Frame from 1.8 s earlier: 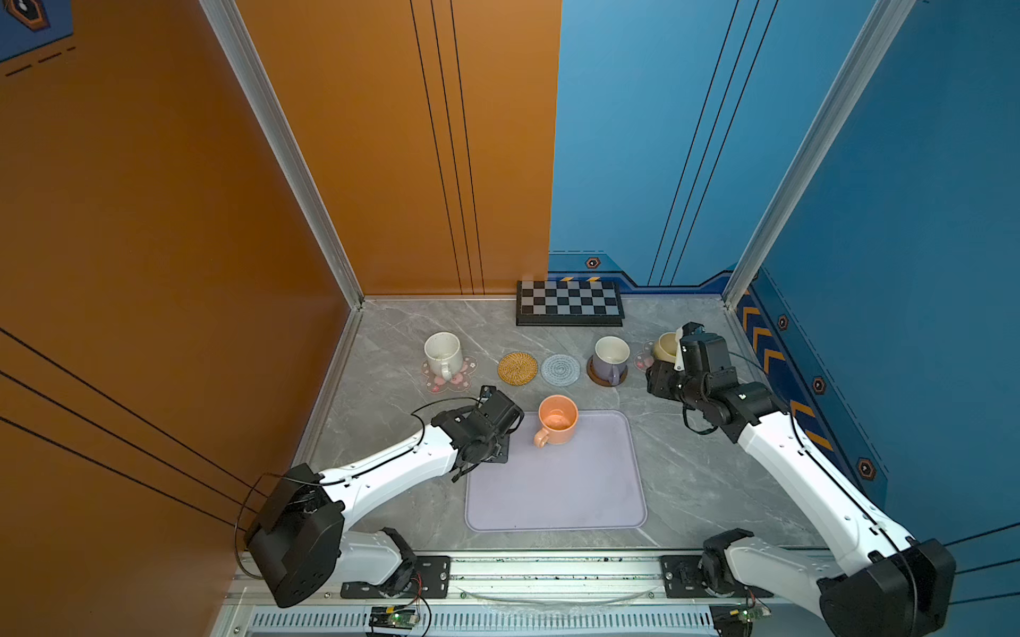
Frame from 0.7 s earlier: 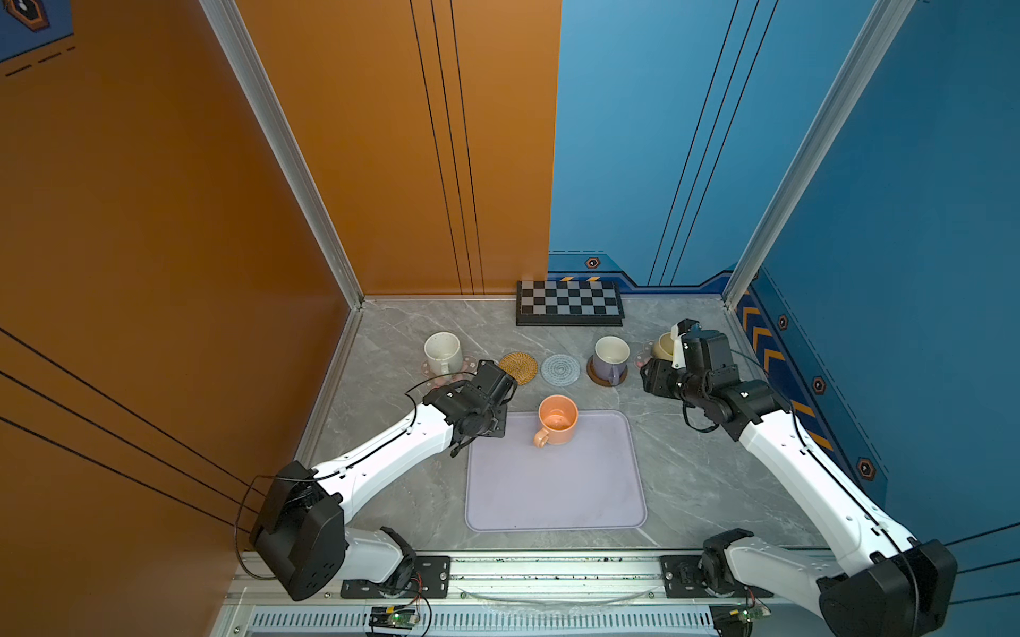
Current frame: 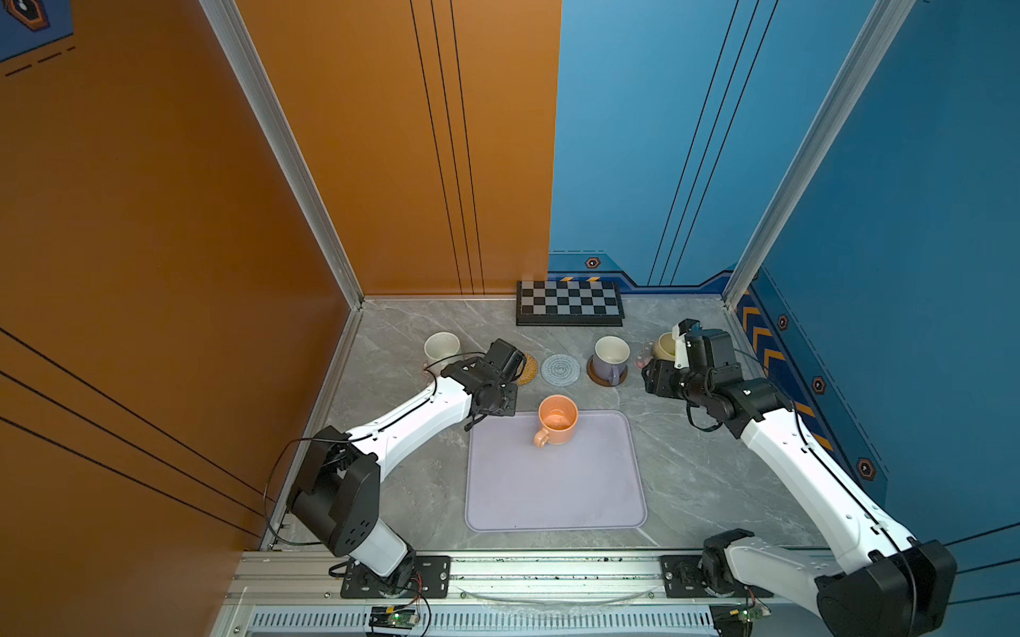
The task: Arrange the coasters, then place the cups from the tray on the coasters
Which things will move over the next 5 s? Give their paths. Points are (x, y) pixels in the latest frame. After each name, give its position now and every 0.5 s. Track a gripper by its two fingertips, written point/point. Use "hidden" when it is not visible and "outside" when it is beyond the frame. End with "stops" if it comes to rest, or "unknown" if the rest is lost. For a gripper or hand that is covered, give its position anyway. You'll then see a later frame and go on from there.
grey mug: (505, 371) (513, 358) (519, 353) (525, 348) hidden hidden hidden hidden hidden hidden hidden
robot's left gripper: (496, 401)/(501, 402) (505, 388)/(510, 388) (513, 380)/(517, 380) (518, 377)/(522, 377) (517, 370)/(521, 370) (520, 366)/(525, 366) (522, 367)/(526, 367) (520, 367)/(525, 367) (516, 366)/(520, 366) stops

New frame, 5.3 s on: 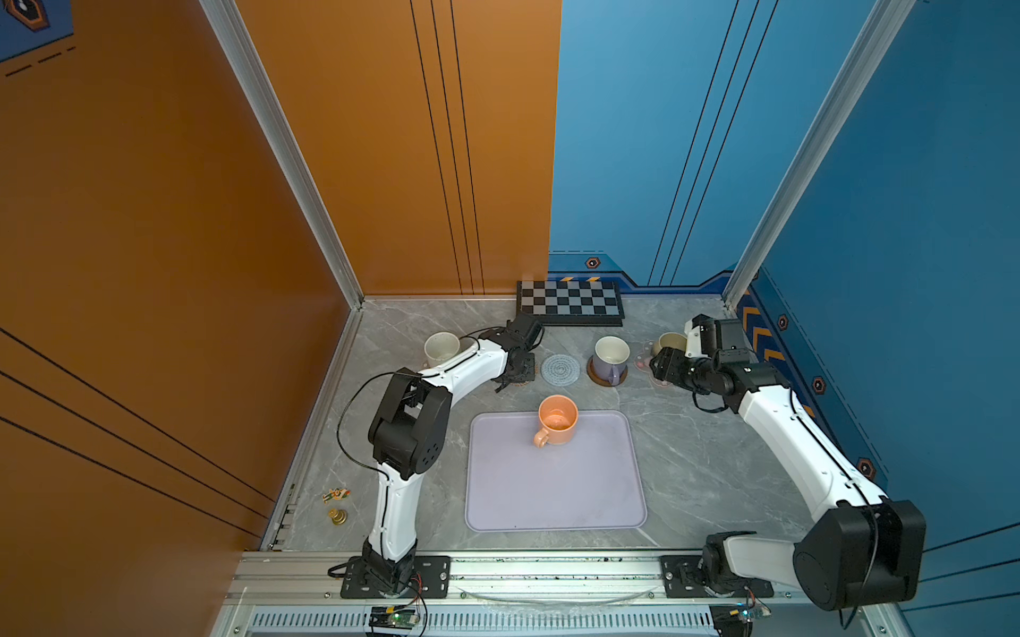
robot's left gripper: (514, 373)/(518, 373) (512, 375)/(516, 375) (508, 375)/(512, 375) (506, 376)/(515, 375) (508, 376)/(518, 376) (503, 372)/(514, 372) (485, 378)/(496, 377) (465, 398)/(477, 397) (452, 412)/(465, 410) (442, 412)/(456, 410) (439, 413)/(452, 411)
robot's right gripper: (651, 363)/(676, 372) (651, 365)/(675, 374) (650, 366)/(675, 375) (651, 365)/(675, 375) (652, 367)/(677, 376) (652, 366)/(677, 377) (629, 374)/(654, 381) (602, 387)/(629, 390) (589, 402)/(616, 404) (568, 426)/(596, 428) (547, 438)/(575, 441)

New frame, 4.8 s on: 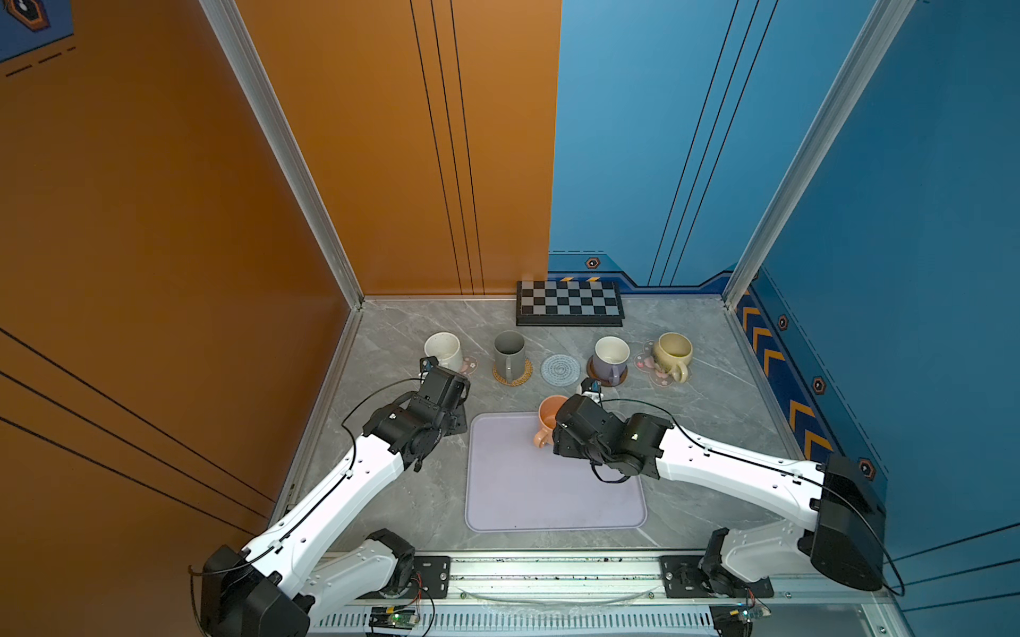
robot's right gripper: (554, 434)/(582, 438) (537, 440)/(564, 442) (521, 438)/(548, 439) (530, 442)/(556, 443) (532, 440)/(556, 442) (552, 444)/(576, 447) (577, 444)/(602, 449) (599, 447)/(624, 451) (600, 444)/(622, 441) (596, 453)/(615, 444) (590, 454)/(605, 441)

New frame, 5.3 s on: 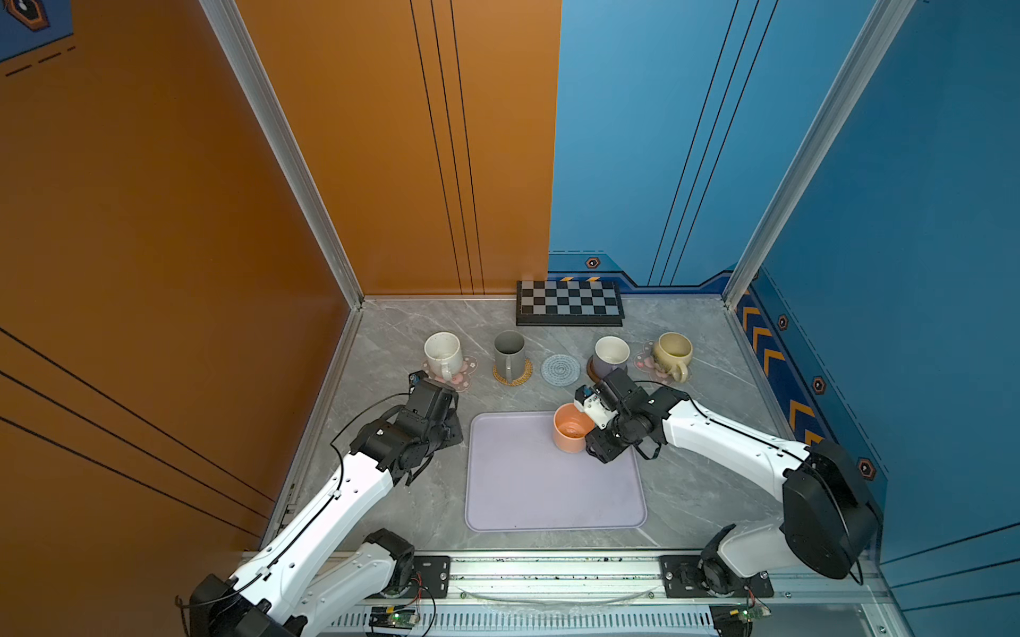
orange mug: (574, 427) (574, 426) (573, 424) (573, 424) (574, 422) (574, 423) (574, 430) (574, 432) (575, 419) (575, 404) (576, 388)
robot's right gripper: (588, 452)/(604, 439) (590, 448)/(599, 440) (587, 445)/(597, 438) (583, 449)/(597, 440) (587, 446)/(592, 443) (589, 449)/(595, 445) (591, 454)/(596, 449) (593, 455)/(597, 450) (595, 447)/(601, 442) (586, 427)/(592, 424) (582, 407)/(588, 404)

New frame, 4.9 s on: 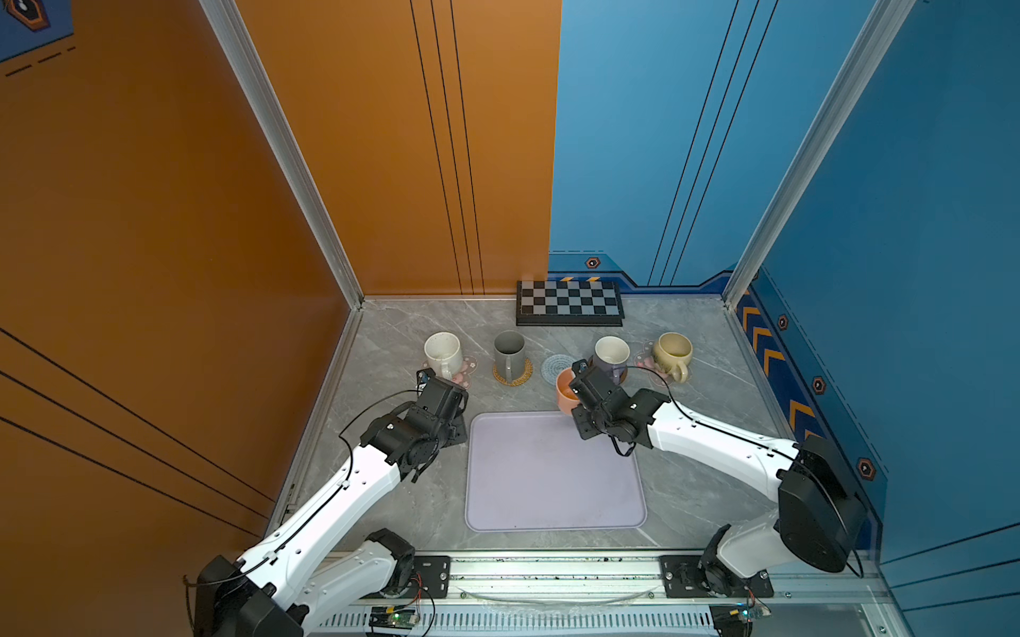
orange mug: (575, 392) (577, 371) (569, 365) (571, 360) stops
robot's right gripper: (583, 414)/(590, 411) (580, 393)/(587, 392) (571, 386)/(578, 385) (572, 377)/(579, 376) (567, 376)/(574, 375) stops

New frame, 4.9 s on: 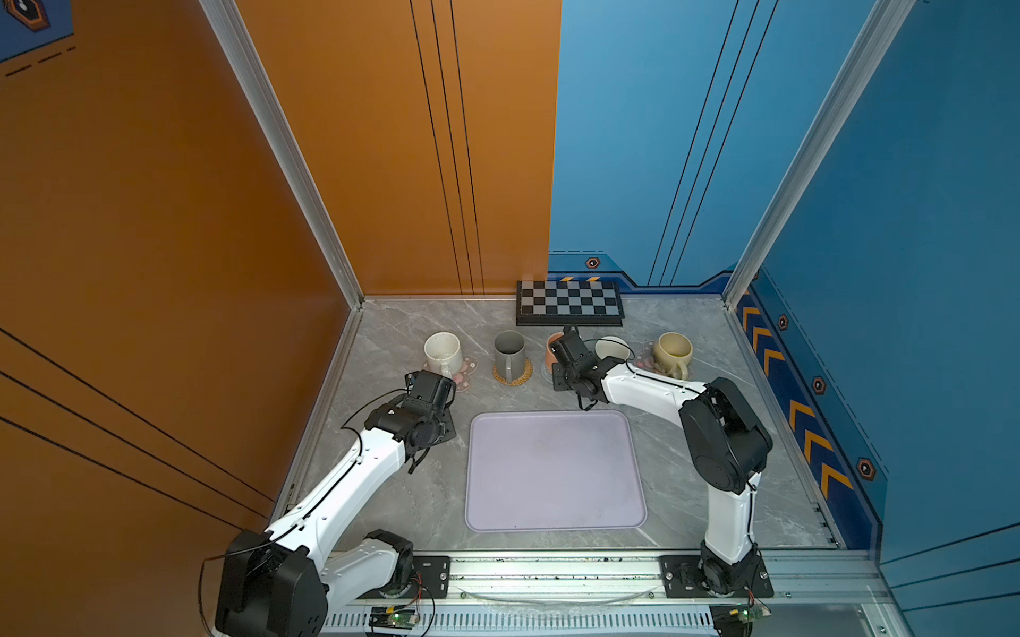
robot's left gripper: (428, 431)/(441, 427) (429, 431)/(441, 427) (428, 430)/(441, 426) (428, 430)/(441, 426) (428, 430)/(440, 425) (428, 430)/(440, 425) (428, 429)/(440, 425) (426, 429)/(439, 424) (414, 413)/(427, 410) (410, 397)/(429, 394) (382, 368)/(426, 363)
robot's right gripper: (564, 371)/(570, 371) (560, 377)/(569, 377) (557, 375)/(569, 374) (561, 375)/(567, 375) (563, 373)/(569, 373) (562, 373)/(568, 372) (552, 375)/(574, 373) (558, 371)/(588, 369) (605, 372)/(638, 374) (661, 368)/(698, 378) (676, 362)/(718, 377)

